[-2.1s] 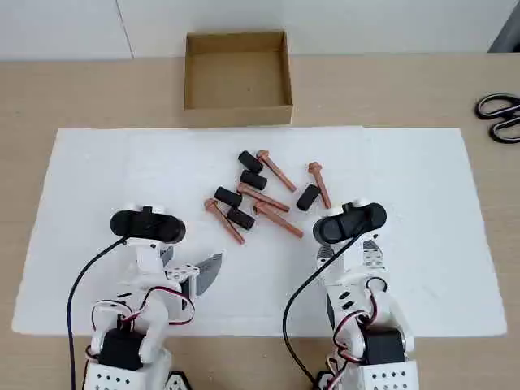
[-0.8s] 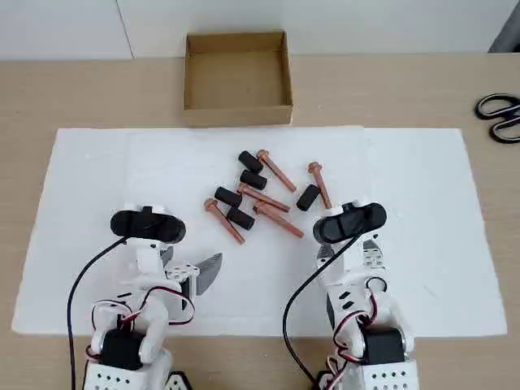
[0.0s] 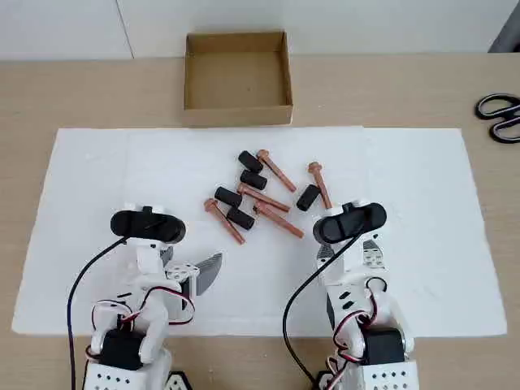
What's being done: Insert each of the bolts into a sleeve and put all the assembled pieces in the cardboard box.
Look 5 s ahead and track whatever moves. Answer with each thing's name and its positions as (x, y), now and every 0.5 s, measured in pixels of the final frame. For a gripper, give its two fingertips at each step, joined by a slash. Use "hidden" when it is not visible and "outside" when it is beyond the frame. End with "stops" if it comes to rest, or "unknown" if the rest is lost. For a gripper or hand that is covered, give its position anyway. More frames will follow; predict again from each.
left gripper: (172, 246)/(222, 253) (172, 246)/(222, 253) (172, 246)/(222, 253) (172, 246)/(222, 253) (172, 246)/(222, 253) (172, 246)/(222, 253) (172, 246)/(222, 253) (172, 246)/(222, 253) (163, 240)/(216, 246) (148, 231)/(205, 234) (134, 222)/(195, 222)
right gripper: (327, 239)/(351, 234) (327, 239)/(351, 234) (327, 239)/(351, 234) (327, 239)/(351, 234) (327, 239)/(351, 234) (327, 239)/(351, 234) (327, 239)/(351, 234) (327, 239)/(351, 234) (334, 236)/(359, 230) (347, 232)/(374, 224) (360, 227)/(388, 219)

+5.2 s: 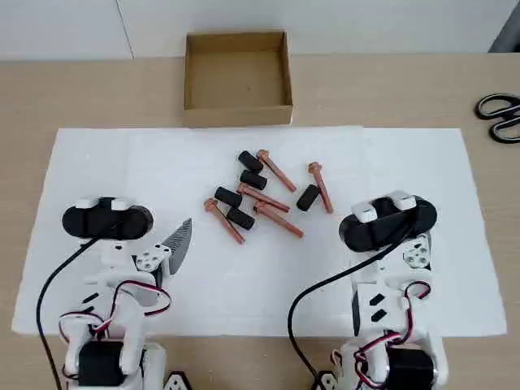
left gripper: (128, 218)/(191, 218) (141, 201)/(200, 203) (152, 187)/(208, 192) (156, 190)/(211, 195) (159, 193)/(214, 199) (162, 196)/(217, 202) stops
right gripper: (365, 225)/(393, 216) (354, 198)/(381, 191) (342, 177)/(367, 172) (327, 178)/(352, 176) (311, 179)/(337, 180) (298, 182)/(324, 185) (295, 189)/(321, 190) (292, 196)/(319, 195) (291, 200)/(319, 199) (294, 201)/(320, 200) (296, 207)/(320, 201)

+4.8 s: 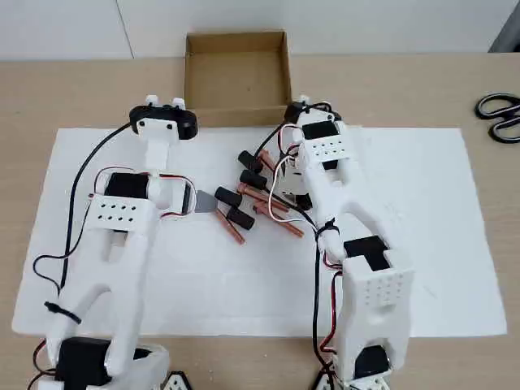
black cylindrical sleeve: (306, 201) (308, 208) (315, 220) (324, 236) (324, 239) (322, 239) (321, 237) (321, 237) (321, 238) (320, 236) (325, 234)
right gripper: (296, 204)/(320, 199) (297, 211)/(321, 204) (304, 225)/(327, 217) (313, 242)/(336, 233) (313, 245)/(335, 235) (311, 244)/(334, 235) (311, 243)/(333, 233) (311, 241)/(332, 233) (313, 237)/(330, 233) (312, 234)/(328, 230) (317, 232)/(333, 229)

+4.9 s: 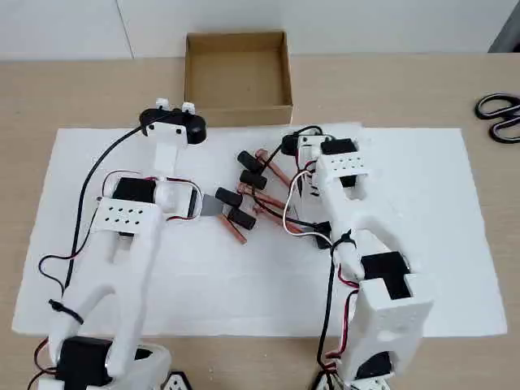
black cylindrical sleeve: (323, 235) (333, 233) (342, 231) (355, 229) (362, 229) stops
left gripper: (170, 200)/(223, 207) (180, 196)/(233, 199) (190, 192)/(242, 191) (195, 211)/(240, 197) (202, 227)/(245, 206) (199, 229)/(240, 205) (196, 223)/(237, 198) (194, 225)/(236, 198) (194, 232)/(236, 207) (187, 234)/(227, 209) (188, 233)/(221, 212)
right gripper: (315, 232)/(331, 229) (325, 230)/(341, 227) (334, 228)/(351, 225) (347, 226)/(364, 224) (353, 225)/(370, 224) stops

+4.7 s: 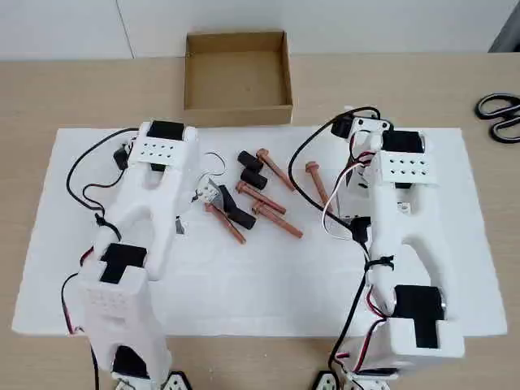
black cylindrical sleeve: (360, 229) (360, 229) (360, 229) (360, 229) (360, 229) (360, 229) (360, 229) hidden hidden hidden (330, 206)
copper-coloured bolt: (224, 222) (221, 224) (218, 227) (214, 229) (201, 228) (194, 226) (194, 225) (195, 185) (198, 157) (221, 158) (255, 160)
left gripper: (184, 235)/(223, 209) (192, 231)/(221, 214) (200, 228)/(219, 219) (205, 225)/(215, 223) (197, 222)/(206, 223) (191, 221)/(201, 223) (191, 219)/(201, 221) (191, 174)/(201, 176) (193, 143)/(203, 145) (215, 144)/(225, 144) (249, 146)/(260, 146)
right gripper: (351, 225)/(369, 224) (351, 225)/(369, 224) (351, 225)/(369, 224) (351, 225)/(369, 224) (351, 225)/(369, 224) (351, 225)/(369, 224) (351, 225)/(369, 224) (351, 206)/(370, 204) (341, 199)/(360, 195) (328, 202)/(348, 198) (318, 199)/(339, 197)

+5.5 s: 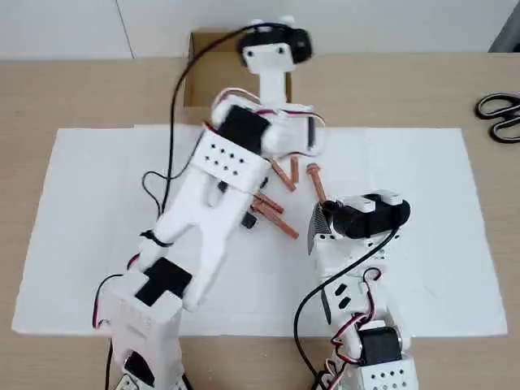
copper-coloured bolt: (294, 156) (294, 155) (294, 153) (294, 152) (304, 162) (315, 171) (319, 175) (322, 178) (315, 175) (318, 179) (324, 186)
left gripper: (289, 139)/(300, 140) (289, 139)/(301, 140) (289, 138)/(302, 140) (289, 138)/(303, 141) (300, 147)/(314, 150) (311, 157)/(324, 160) (315, 161)/(329, 165) (319, 165)/(332, 170) (311, 161)/(325, 165) (314, 166)/(327, 170) (320, 173)/(333, 178)

